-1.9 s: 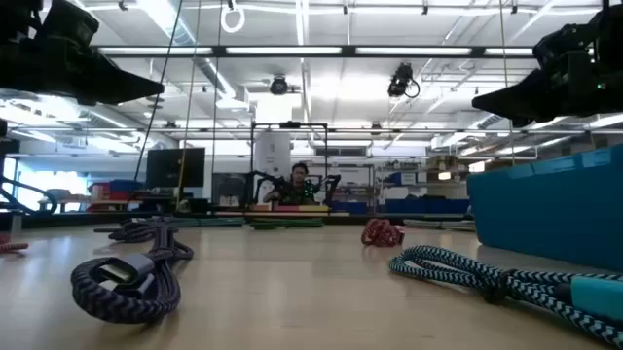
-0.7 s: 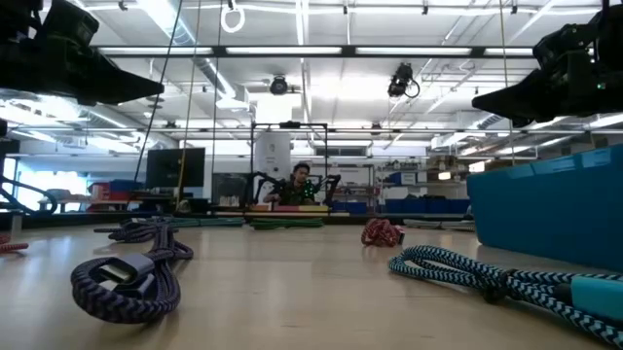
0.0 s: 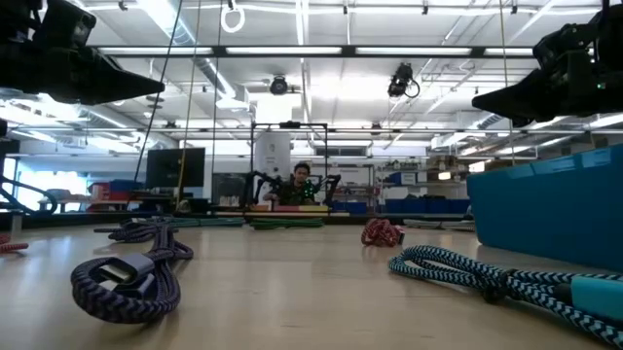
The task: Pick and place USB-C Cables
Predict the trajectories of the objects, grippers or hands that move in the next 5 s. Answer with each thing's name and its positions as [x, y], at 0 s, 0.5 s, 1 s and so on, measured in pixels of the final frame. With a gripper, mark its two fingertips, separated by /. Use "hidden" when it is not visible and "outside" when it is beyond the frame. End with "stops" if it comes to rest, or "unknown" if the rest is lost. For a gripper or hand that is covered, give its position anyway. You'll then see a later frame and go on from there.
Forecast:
robot's left gripper: [165, 87]/[164, 87] [166, 82]/[166, 77] [159, 83]/[161, 78] [158, 65]/[158, 60] [150, 24]/[150, 16] [142, 10]/outside [144, 14]/outside stops
robot's right gripper: [472, 104]/[471, 105] [472, 104]/[471, 105] [488, 25]/[487, 29] [485, 32]/[484, 38] [470, 7]/[469, 13] [419, 46]/[425, 52] [414, 122]/[428, 125] [435, 188]/[448, 185] [436, 222]/[448, 218] [430, 223]/[443, 221] [424, 225]/[438, 224]

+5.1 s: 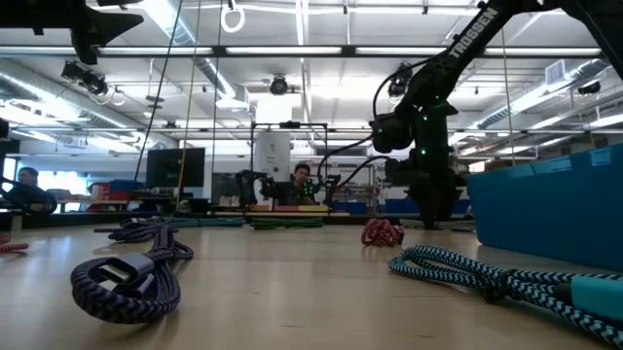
grey braided cable: [439, 225] [439, 225] [430, 145] [422, 66] [441, 5] [570, 22] hidden hidden hidden hidden hidden
robot's right gripper: [429, 229]/[443, 227] [435, 234]/[445, 233] [432, 220]/[434, 220] [393, 80]/[394, 82] outside outside outside outside outside outside outside

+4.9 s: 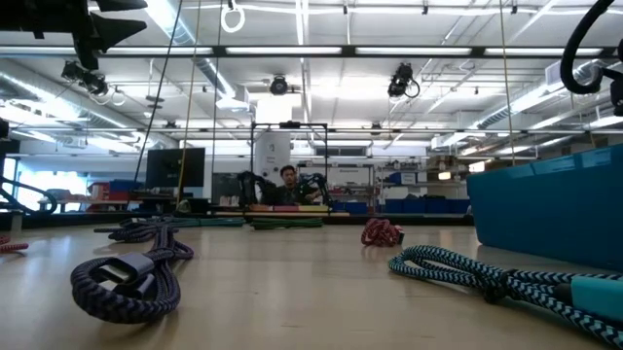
teal braided cable: [201, 223] [201, 223] [201, 223] [201, 223] [201, 223] [201, 223] [201, 223] [202, 223] [201, 204] [212, 130] [233, 46]
robot's left gripper: [148, 24]/[150, 4] [150, 29]/[152, 10] [177, 86]/[184, 72] [191, 122]/[201, 121] [205, 150]/[212, 148] [187, 192]/[196, 192] [184, 218]/[192, 222] [190, 227]/[198, 228] [194, 224]/[195, 224] [216, 140]/[216, 139] [247, 6]/[247, 5]
robot's right gripper: outside [621, 132]/outside outside/[418, 17] outside outside outside outside outside outside outside outside

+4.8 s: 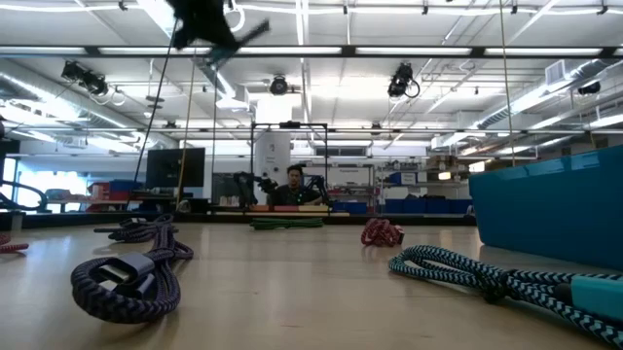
teal braided cable: [233, 46] hidden hidden [268, 2] [270, 1] [272, 1] hidden hidden [337, 60] [379, 83] hidden
robot's left gripper: [238, 49]/[239, 48] outside outside outside outside outside outside outside outside outside outside
robot's right gripper: outside outside outside outside outside outside outside outside [331, 53]/[331, 53] [421, 53]/[421, 53] [540, 2]/[540, 3]

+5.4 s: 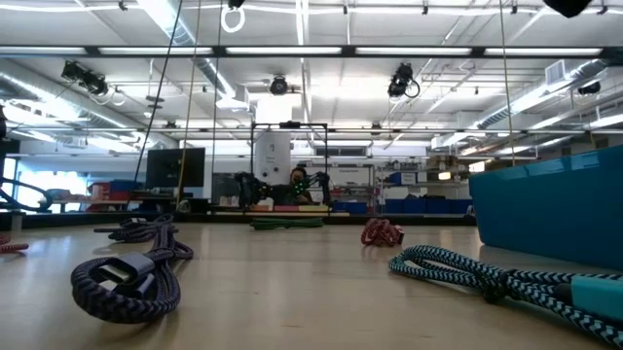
green braided cable: [286, 224] [286, 224] [286, 224] [286, 224] [286, 224] [286, 224] [286, 224] [286, 224] [280, 161] [274, 98] [270, 48]
robot's left gripper: outside outside outside outside [276, 29]/[289, 12] [265, 147]/[283, 147] [261, 209]/[279, 210] [268, 216]/[287, 217] [268, 233]/[280, 234] [256, 178]/[256, 178] [252, 28]/[253, 27]
robot's right gripper: outside outside outside outside [473, 31]/[484, 40] outside outside outside outside outside outside

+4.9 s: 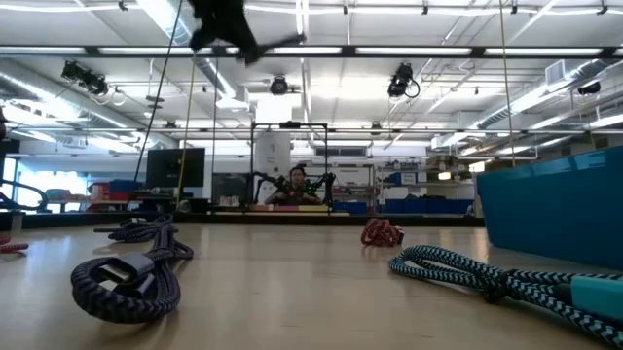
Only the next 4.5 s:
green braided cable: [270, 48] hidden hidden hidden hidden [269, 1] [271, 3] [332, 18] [417, 39] hidden
robot's left gripper: [256, 52]/[257, 52] outside outside outside outside outside outside outside outside outside
robot's right gripper: outside outside outside outside outside outside outside outside [464, 2]/[465, 6] outside

